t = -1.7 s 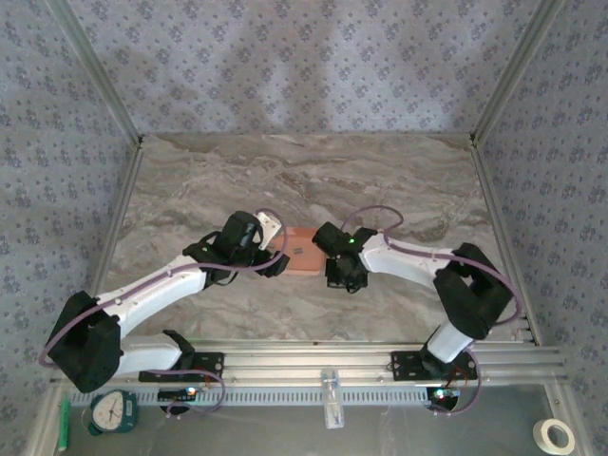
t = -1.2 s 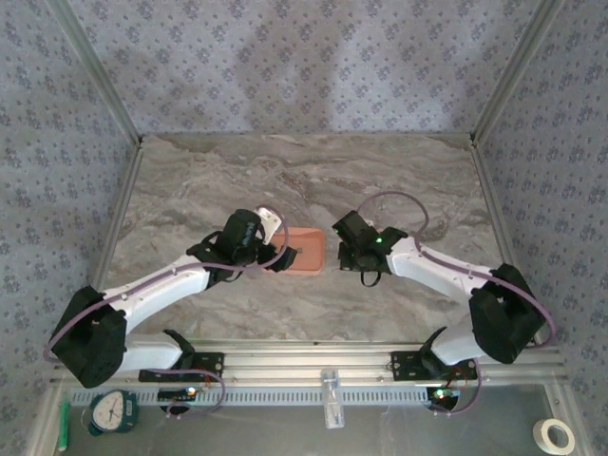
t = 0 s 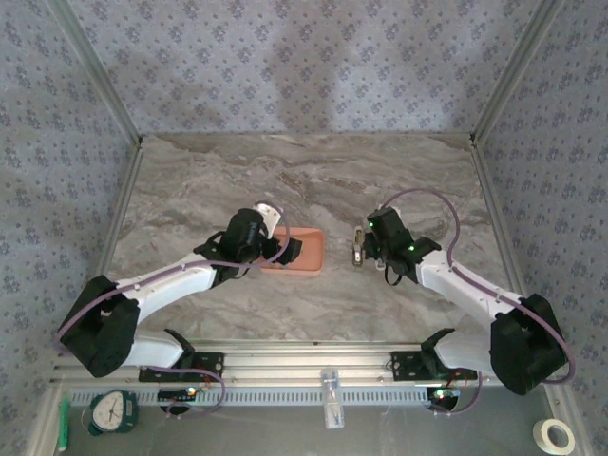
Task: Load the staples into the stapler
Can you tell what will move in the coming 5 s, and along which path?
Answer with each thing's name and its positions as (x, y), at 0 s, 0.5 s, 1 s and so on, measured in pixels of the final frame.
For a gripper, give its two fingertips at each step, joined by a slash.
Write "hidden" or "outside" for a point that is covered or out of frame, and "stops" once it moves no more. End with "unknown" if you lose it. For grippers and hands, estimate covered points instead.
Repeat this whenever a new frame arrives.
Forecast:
robot's right gripper: (373, 241)/(377, 242) (370, 241)/(375, 242) (358, 248)/(363, 248) stops

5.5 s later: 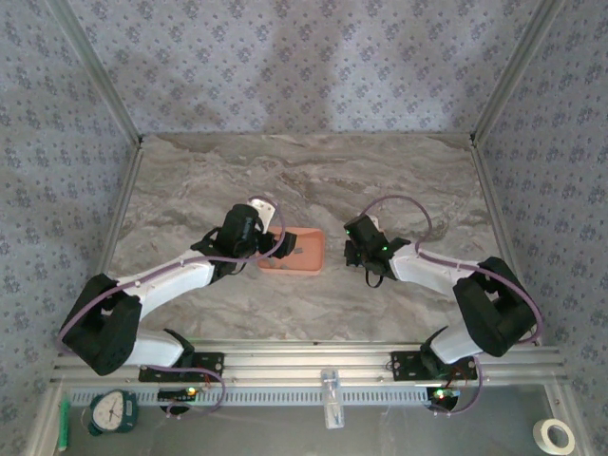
robot's left gripper: (263, 223)/(292, 234) (263, 223)/(292, 234) (263, 223)/(292, 234) (263, 223)/(292, 234) (263, 223)/(292, 234) (263, 223)/(292, 234) (262, 223)/(291, 235) (249, 228)/(279, 234) (233, 242)/(264, 241) (220, 244)/(250, 238) (212, 255)/(242, 246)
robot's right gripper: (354, 251)/(358, 251) (354, 250)/(359, 250) (354, 250)/(359, 251) (355, 251)/(359, 252) (354, 252)/(359, 252) (354, 253)/(360, 253) (353, 249)/(363, 250) (342, 239)/(353, 238) (314, 227)/(325, 223) (293, 226)/(303, 219) (287, 235)/(294, 224)

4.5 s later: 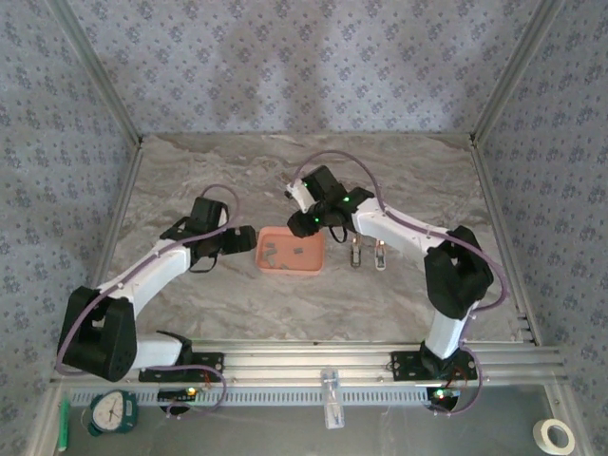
robot's left gripper: (220, 244)/(250, 238) (212, 255)/(242, 246) (210, 259)/(239, 250) (210, 261)/(239, 251) (210, 260)/(238, 250) (207, 262)/(236, 250) (207, 261)/(236, 250) (207, 261)/(236, 250) (207, 262)/(235, 251) (208, 261)/(235, 251) (207, 257)/(234, 247)
robot's right gripper: (293, 226)/(303, 219) (287, 234)/(294, 224) (291, 242)/(295, 230) (294, 247)/(296, 234) (299, 248)/(300, 235) (297, 249)/(297, 237) (296, 253)/(296, 244) (298, 251)/(298, 247) (298, 252)/(298, 248) (298, 247)/(299, 244) (300, 245)/(300, 242)

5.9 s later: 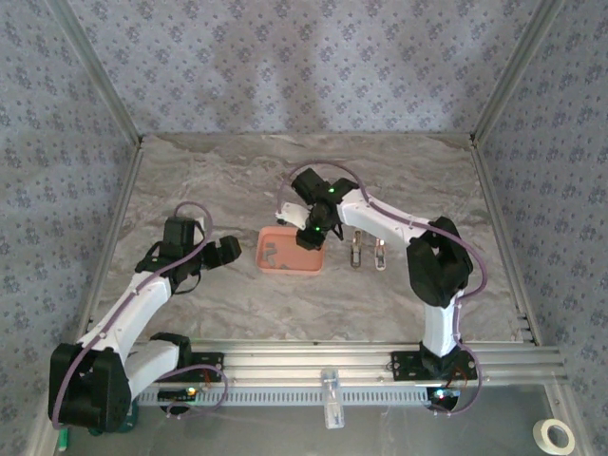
robot's left gripper: (210, 257)/(236, 247) (213, 256)/(239, 246) (232, 258)/(257, 252) (253, 246)/(276, 249) (287, 240)/(301, 259) (302, 237)/(310, 261) (308, 239)/(314, 262) (316, 236)/(321, 255) (318, 237)/(322, 253) (320, 241)/(323, 253) (319, 244)/(321, 253)
robot's right gripper: (303, 244)/(305, 241) (313, 238)/(315, 236) (349, 264)/(353, 263) (359, 270)/(362, 270) (346, 252)/(348, 252) (327, 245)/(328, 245) (322, 242)/(323, 242) (320, 246)/(321, 245) stops

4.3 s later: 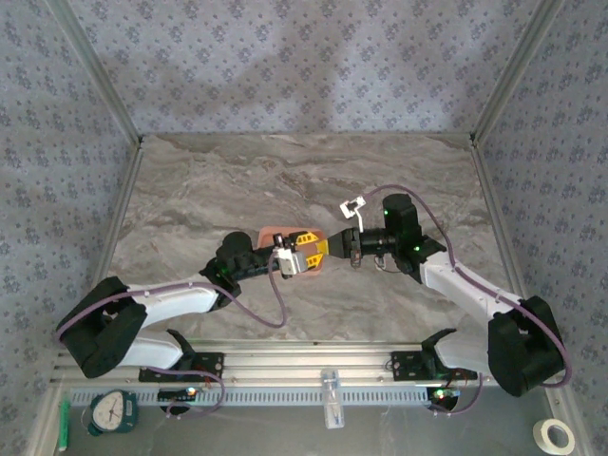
robot's left gripper: (319, 239)/(322, 253) (320, 243)/(322, 253) (319, 244)/(320, 252) (324, 270)/(325, 276) (334, 282)/(334, 288) (340, 286)/(339, 292) (344, 291)/(343, 297) (347, 290)/(345, 304) (338, 271)/(337, 295) (296, 257)/(307, 285) (279, 257)/(295, 284)
robot's right gripper: (318, 247)/(319, 246) (317, 248)/(318, 247) (325, 245)/(328, 244) (364, 231)/(374, 233) (384, 231)/(395, 235) (393, 232)/(405, 236) (401, 237)/(414, 243) (406, 238)/(420, 245) (397, 246)/(412, 251) (369, 272)/(383, 273) (346, 288)/(357, 286)

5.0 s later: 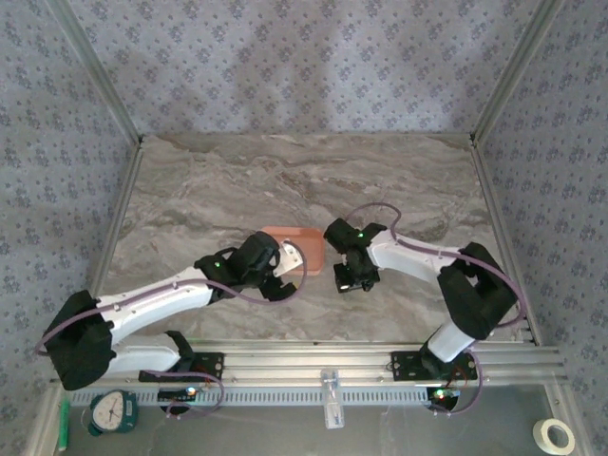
robot's left gripper: (279, 257)/(295, 285) (276, 256)/(293, 283) (275, 257)/(292, 284) (275, 257)/(292, 284) (274, 257)/(292, 284) (285, 253)/(303, 279) (299, 240)/(319, 265) (300, 237)/(321, 260) (297, 234)/(319, 256) stops
robot's right gripper: (345, 288)/(357, 286) (344, 291)/(352, 290) (342, 292)/(355, 290) (347, 294)/(355, 292) (347, 291)/(352, 291) (364, 268)/(368, 268) (382, 258)/(386, 258) stops

